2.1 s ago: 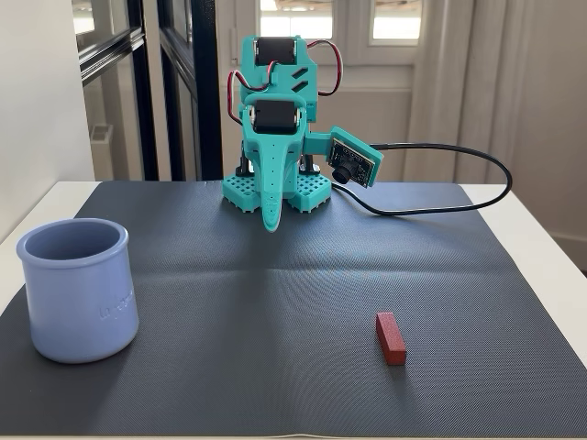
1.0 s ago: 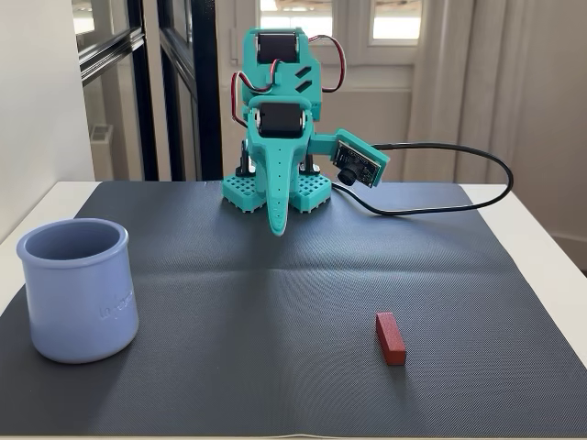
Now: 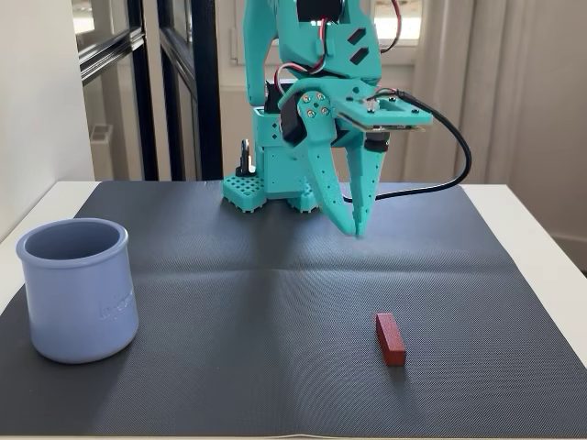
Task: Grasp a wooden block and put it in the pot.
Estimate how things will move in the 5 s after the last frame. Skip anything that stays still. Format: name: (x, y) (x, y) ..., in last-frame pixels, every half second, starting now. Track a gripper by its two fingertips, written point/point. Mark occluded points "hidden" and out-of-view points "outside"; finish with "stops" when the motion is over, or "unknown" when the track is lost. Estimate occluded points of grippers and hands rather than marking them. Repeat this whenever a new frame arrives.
red wooden block: (391, 338) (391, 338) (391, 338) (391, 338) (391, 338) (394, 338) (404, 338) (382, 333) (314, 273) (191, 191) (108, 158)
gripper: (357, 238)/(357, 238) (406, 265)/(404, 265) (408, 292)/(373, 296) (430, 317)/(391, 321) (418, 337)/(379, 340) (420, 337)/(391, 340) (418, 336)/(406, 337) (387, 340)/(375, 342) (334, 278)/(322, 278) (178, 176)/(165, 173) (107, 153)/(95, 150)

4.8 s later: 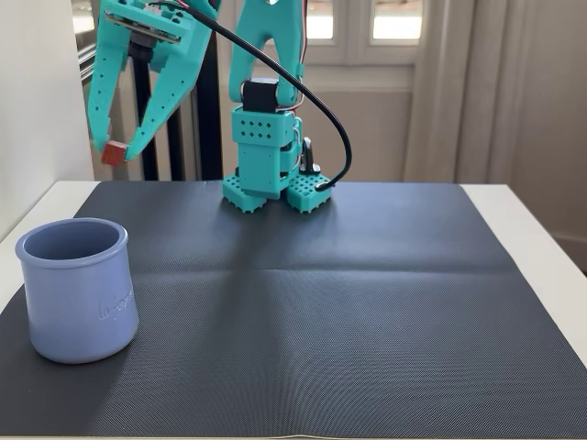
red wooden block: (114, 152) (99, 168) (84, 183) (72, 195) hidden hidden hidden hidden hidden hidden hidden
gripper: (124, 156)/(111, 152) (95, 156)/(83, 152) (94, 195)/(82, 191) (87, 197)/(74, 193) (88, 195)/(85, 194) (165, 108)/(165, 108) (257, 93)/(257, 93) (274, 138)/(274, 138) (274, 188)/(274, 188) (273, 220)/(272, 220) (269, 226)/(269, 225)

